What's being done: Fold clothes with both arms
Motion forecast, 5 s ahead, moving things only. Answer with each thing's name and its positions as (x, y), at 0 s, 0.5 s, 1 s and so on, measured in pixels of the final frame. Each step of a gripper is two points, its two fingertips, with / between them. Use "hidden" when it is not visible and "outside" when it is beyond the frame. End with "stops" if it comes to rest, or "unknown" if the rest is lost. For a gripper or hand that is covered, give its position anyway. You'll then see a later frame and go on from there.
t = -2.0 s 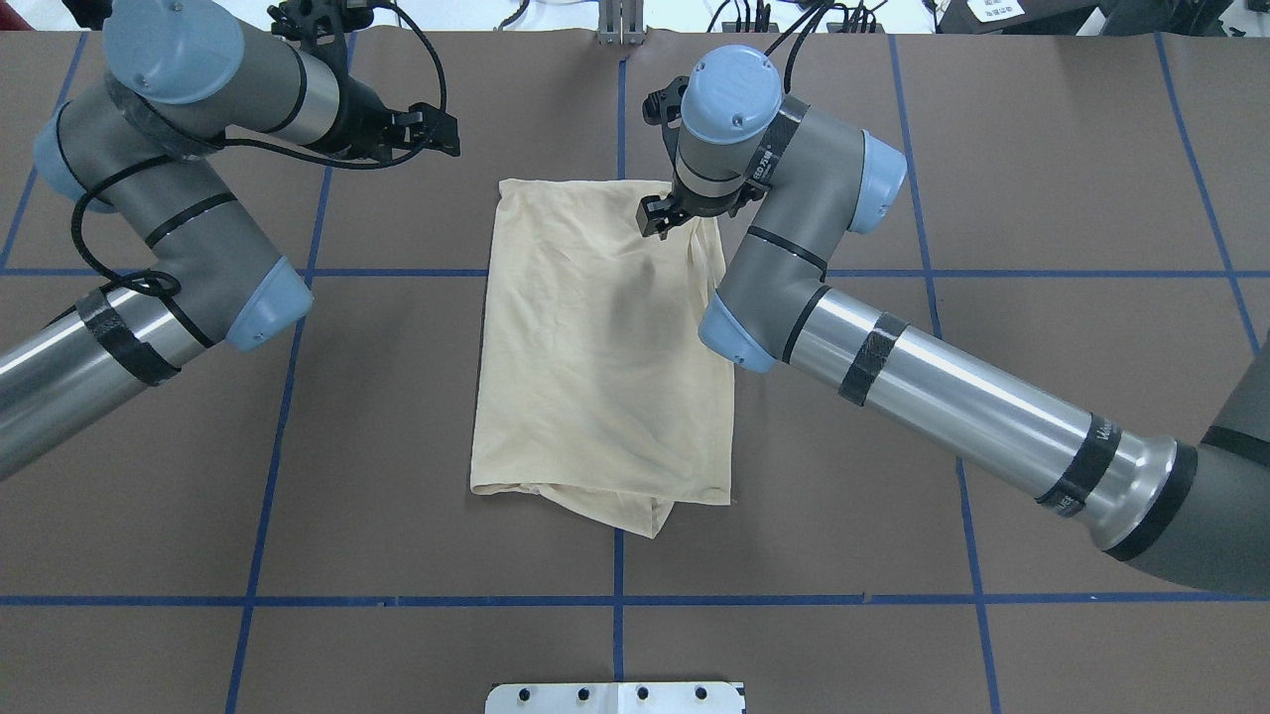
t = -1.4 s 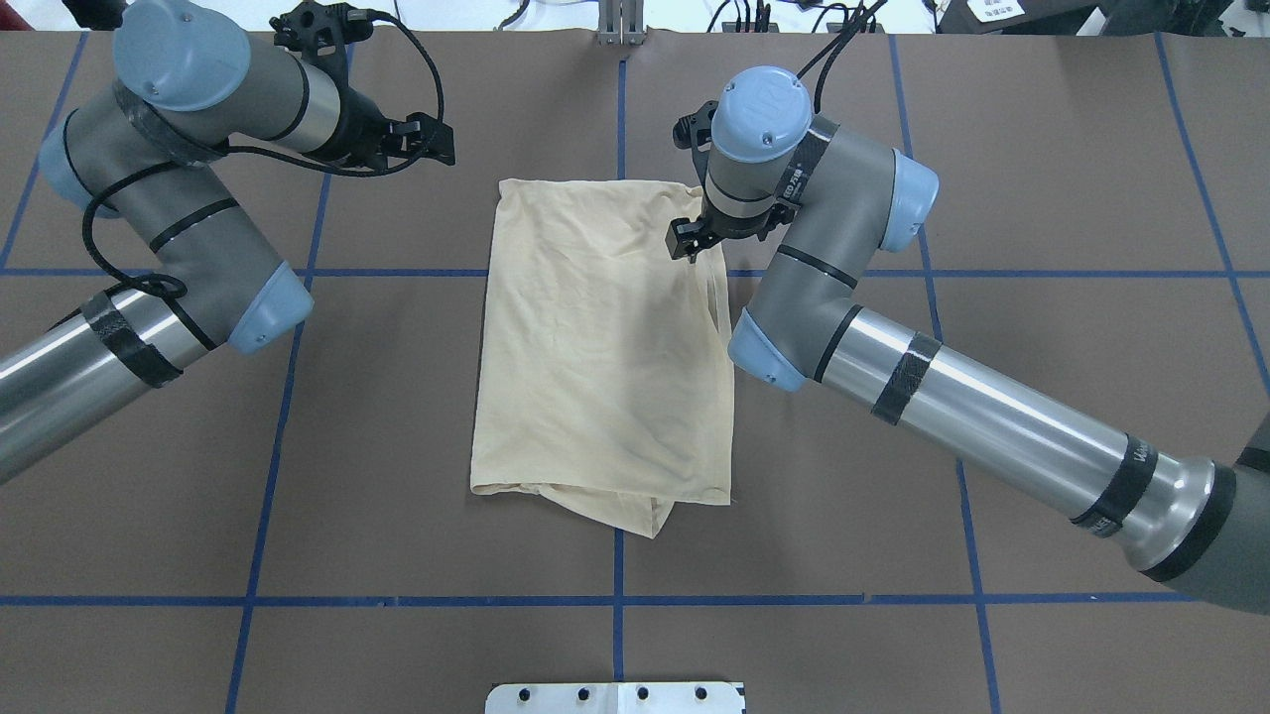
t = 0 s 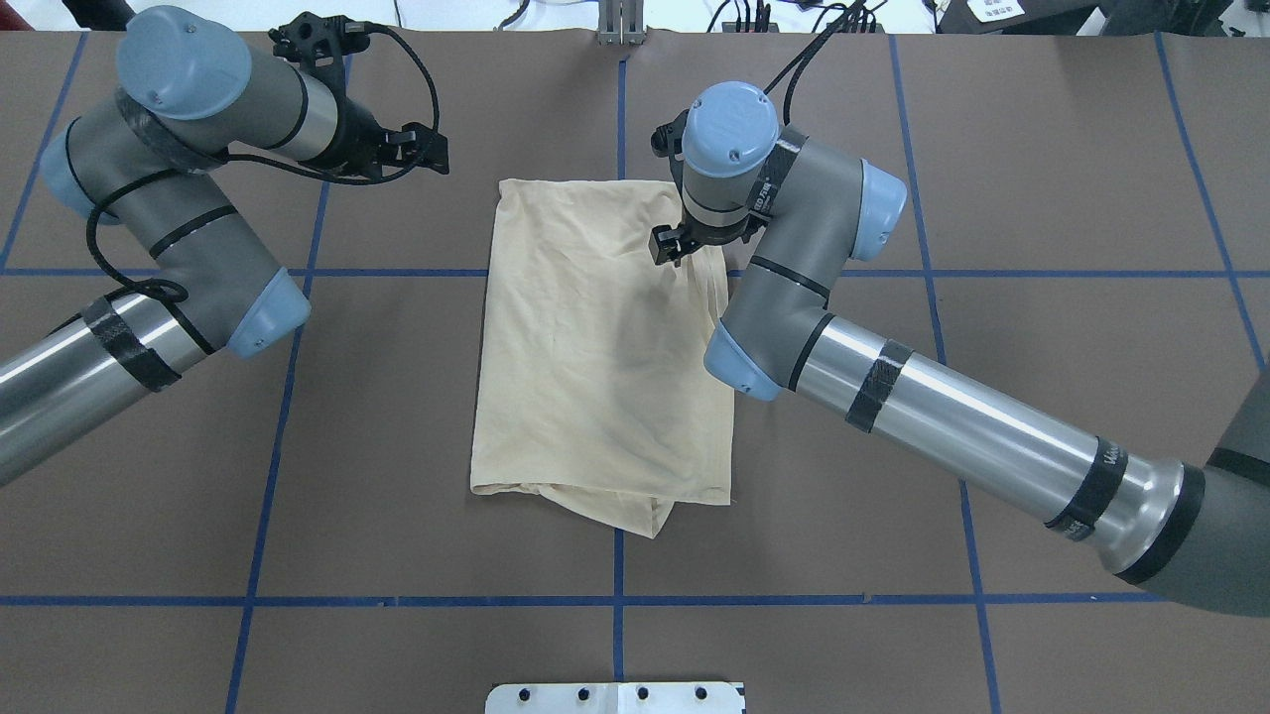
robot's left gripper: (384, 172)/(445, 166) (386, 170)/(447, 165) (388, 168)/(449, 162) (390, 169)/(451, 162) (397, 181)/(458, 175) (421, 286)/(479, 266) (456, 423)/(512, 391) (452, 473)/(507, 442) (457, 488)/(510, 460) stops
robot's right gripper: (678, 260)/(740, 238) (687, 261)/(749, 240) (704, 260)/(766, 240) (726, 262)/(789, 244) (718, 239)/(785, 225) (715, 248)/(789, 251) (701, 295)/(778, 314) (689, 312)/(767, 332) stops

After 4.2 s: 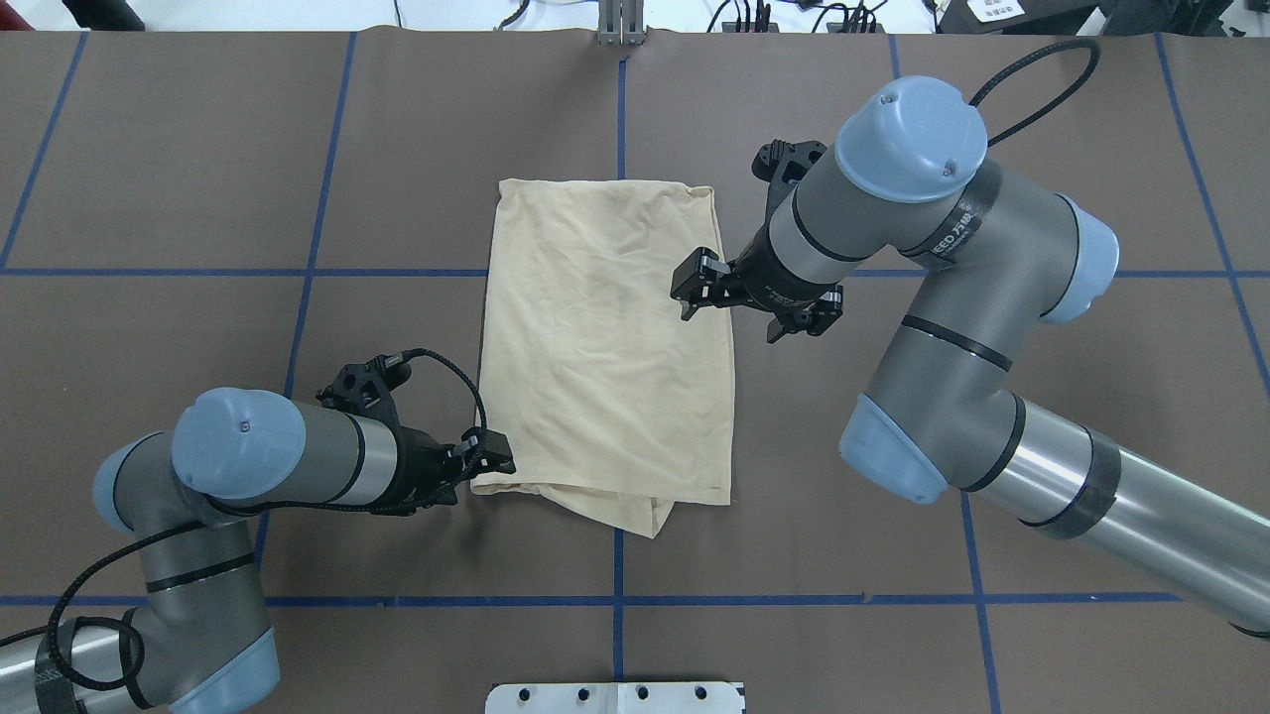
robot's left gripper: (458, 492)/(511, 464) (463, 491)/(518, 464) (463, 491)/(517, 464) (462, 490)/(515, 464) (473, 488)/(509, 469) (490, 485)/(509, 476) (505, 476)/(506, 475) (504, 467)/(506, 467) (502, 462)/(504, 461) stops
robot's right gripper: (687, 314)/(765, 334) (686, 314)/(765, 334) (686, 314)/(764, 335) (685, 314)/(764, 334) (686, 314)/(764, 334) (685, 313)/(764, 333) (684, 312)/(763, 335) (644, 361)/(717, 401) (625, 445)/(690, 493) (631, 461)/(691, 511) (624, 461)/(682, 510)

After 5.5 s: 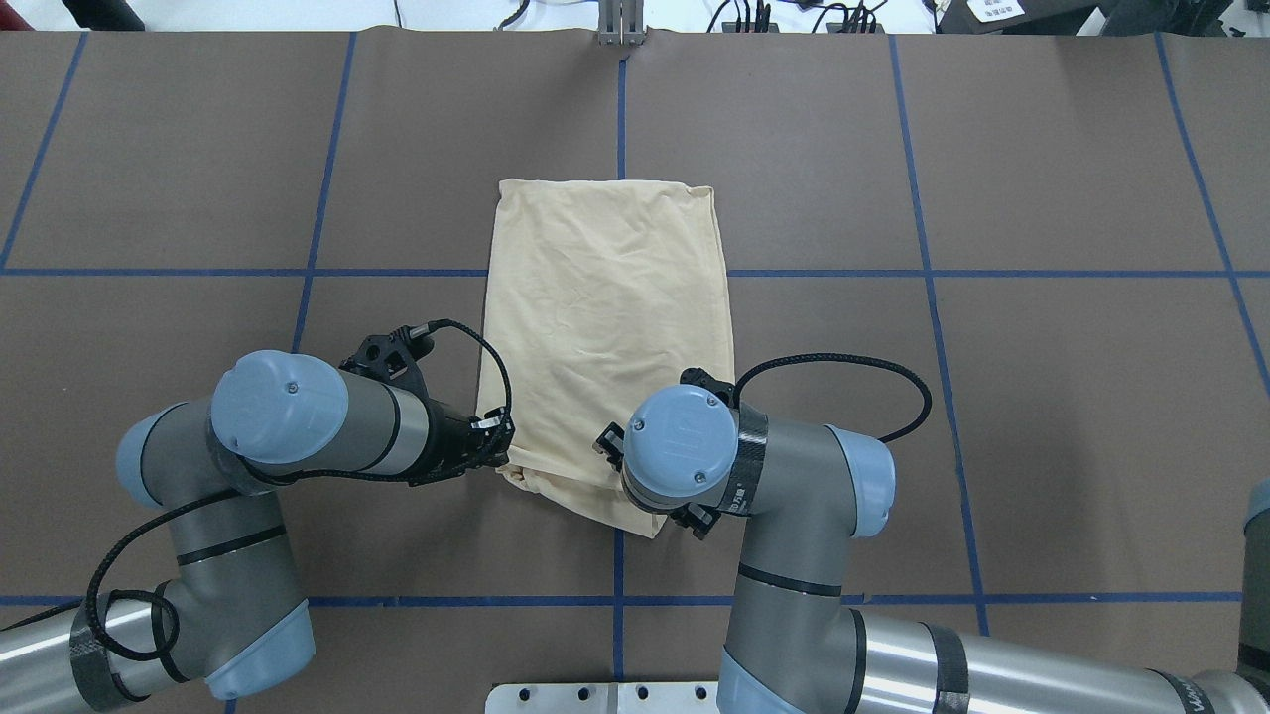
cream garment: (605, 347) (605, 347) (607, 349) (610, 353) (611, 363) (608, 366) (605, 369) (601, 373) (591, 353) (591, 341) (591, 339)
robot's left gripper: (501, 455)/(503, 455) (502, 456)/(503, 455) (502, 457)/(503, 456) (503, 457)/(505, 456) (517, 496)/(519, 495) (533, 606)/(535, 605) (529, 582)/(531, 582) (491, 423)/(493, 422) (490, 288)/(492, 287) (487, 271)/(488, 270) (478, 276)/(480, 275)
robot's right gripper: (622, 465)/(679, 514) (629, 469)/(682, 516) (650, 487)/(665, 501) (652, 492)/(655, 494) (660, 503)/(662, 505) (668, 560)/(671, 562) (665, 511)/(668, 513) (666, 386)/(669, 388) (635, 295)/(638, 297) (626, 265)/(629, 267) (624, 258)/(626, 260)

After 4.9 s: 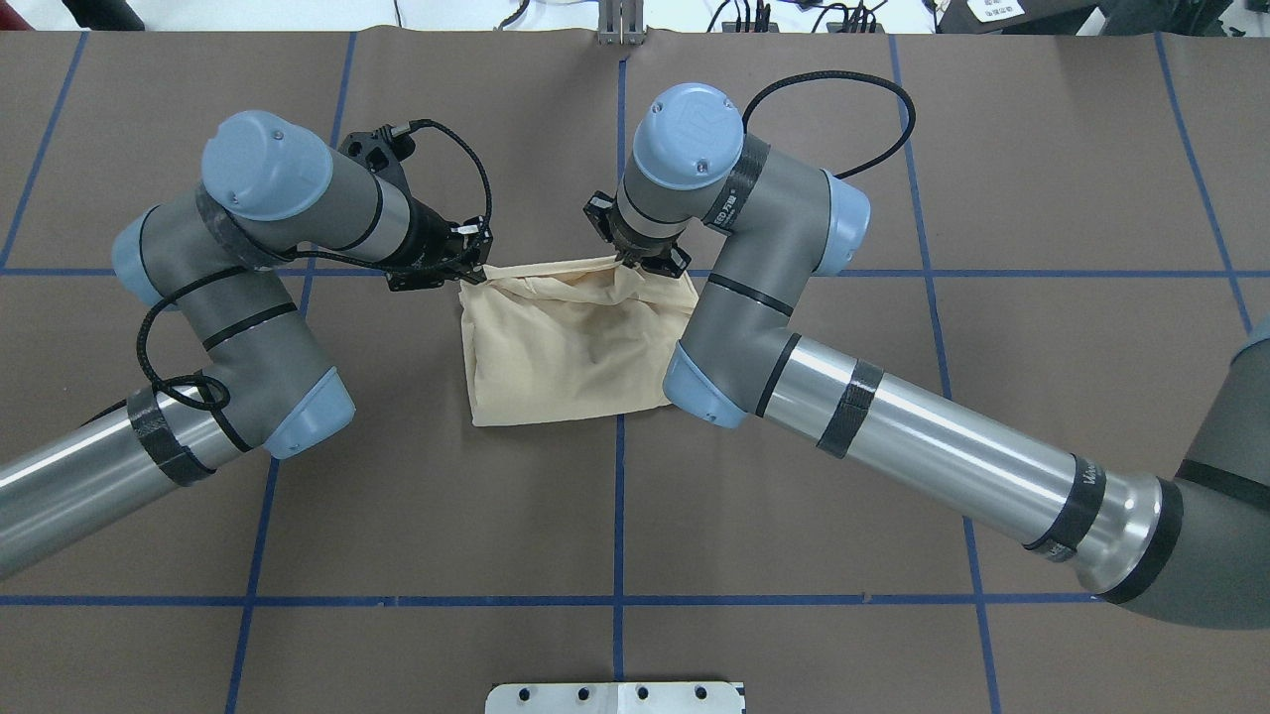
robot's left gripper: (479, 275)/(480, 274) (476, 278)/(483, 274) (390, 256)/(451, 229) (301, 241)/(366, 216) (278, 245)/(344, 222) (269, 250)/(335, 227) (259, 255)/(324, 232) (248, 244)/(314, 220) (224, 218)/(291, 197) stops
robot's right gripper: (623, 258)/(626, 260) (616, 253)/(635, 266) (584, 232)/(643, 268) (559, 315)/(626, 343) (556, 320)/(627, 332) (556, 282)/(624, 287) (588, 236)/(655, 235) (602, 198)/(669, 194) (596, 198)/(665, 192) (597, 242)/(665, 235) (607, 242)/(672, 232)

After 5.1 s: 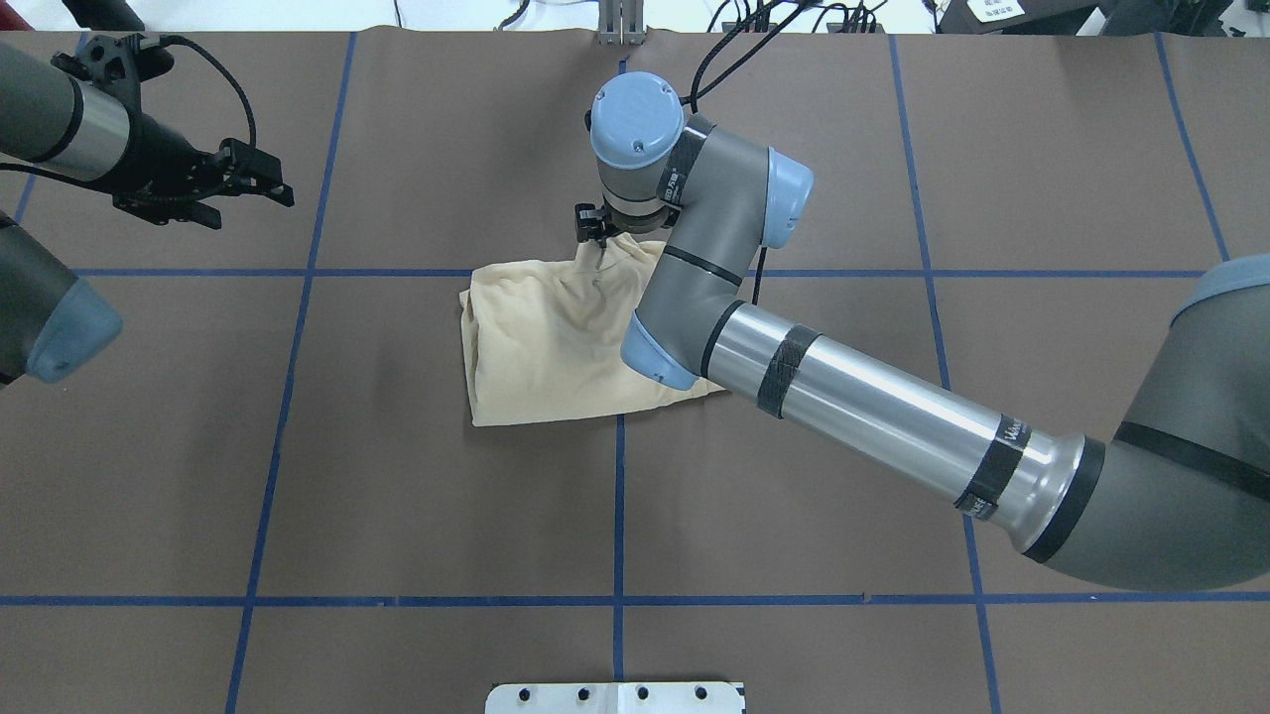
robot's left gripper: (223, 219)/(290, 199) (194, 185)/(262, 172) (144, 133)/(216, 124) (110, 112)/(186, 108) outside/(74, 102) outside outside outside outside outside outside
robot's right gripper: (606, 240)/(672, 230) (636, 181)/(705, 174) (787, 104)/(861, 100) (937, 94)/(1010, 95) (1076, 112)/(1156, 104) (1229, 146)/outside outside outside outside outside outside

